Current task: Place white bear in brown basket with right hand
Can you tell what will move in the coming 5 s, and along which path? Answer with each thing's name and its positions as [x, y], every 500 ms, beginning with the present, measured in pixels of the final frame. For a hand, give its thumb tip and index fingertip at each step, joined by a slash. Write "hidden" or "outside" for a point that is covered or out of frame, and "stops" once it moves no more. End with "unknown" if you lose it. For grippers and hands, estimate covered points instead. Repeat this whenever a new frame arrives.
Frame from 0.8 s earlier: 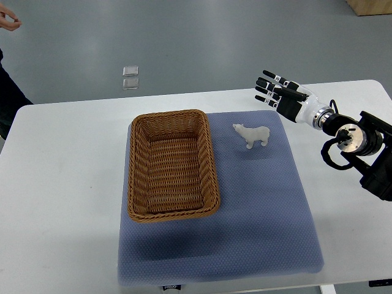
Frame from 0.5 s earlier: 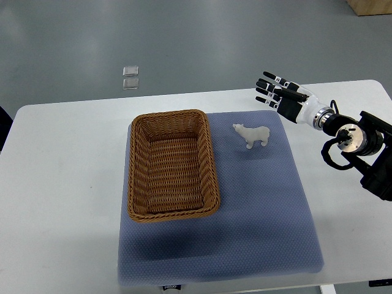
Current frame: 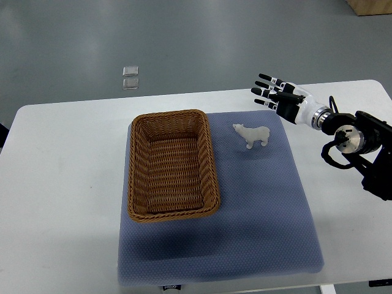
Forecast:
white toy bear: [252, 135] [252, 135] [252, 135] [252, 135] [252, 135] [253, 136] [249, 125] [220, 101] [179, 103] [163, 132] [154, 151]
right robot hand: [270, 96]/[260, 75] [260, 105]/[249, 80] [254, 125]/[242, 92] [249, 141]/[236, 103] [247, 146]/[235, 115] [248, 144]/[238, 125] [245, 132]/[234, 116] [217, 108]/[205, 92] [177, 112]/[162, 96] [162, 143]/[143, 130] [162, 147]/[135, 117]

